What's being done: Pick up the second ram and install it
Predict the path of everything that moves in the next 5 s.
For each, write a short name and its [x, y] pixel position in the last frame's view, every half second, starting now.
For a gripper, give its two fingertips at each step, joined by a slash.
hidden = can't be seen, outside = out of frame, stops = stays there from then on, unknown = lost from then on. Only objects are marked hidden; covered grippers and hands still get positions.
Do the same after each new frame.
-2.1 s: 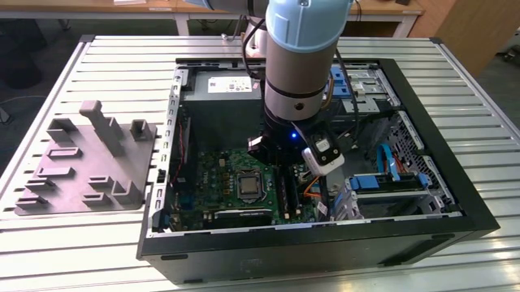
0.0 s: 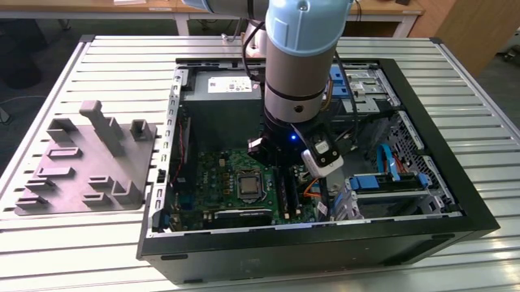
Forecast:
gripper: [287, 176]/[285, 176] [287, 176]/[285, 176] [287, 176]/[285, 176] [287, 176]/[285, 176] [287, 176]/[285, 176] [288, 176]/[283, 177] [290, 176]/[282, 176] [291, 171]/[282, 171] [292, 167]/[283, 167] stops

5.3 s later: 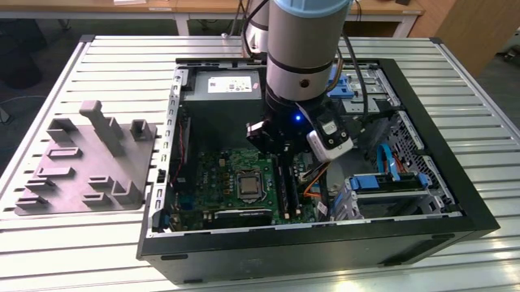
gripper: [293, 165]/[283, 166] [293, 164]/[284, 165] [293, 164]/[284, 164] [293, 164]/[284, 164] [293, 164]/[284, 165] [288, 164]/[288, 164] [288, 164]/[288, 164] [288, 160]/[287, 160] [287, 154]/[286, 154] stops

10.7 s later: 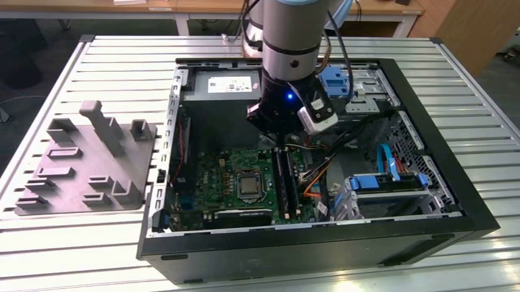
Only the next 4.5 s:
gripper: [284, 145]/[283, 145] [284, 145]/[284, 145] [284, 150]/[284, 150] [284, 155]/[284, 155] [285, 160]/[285, 160] [286, 166]/[286, 166] [288, 175]/[287, 175] [289, 183]/[289, 183] stops

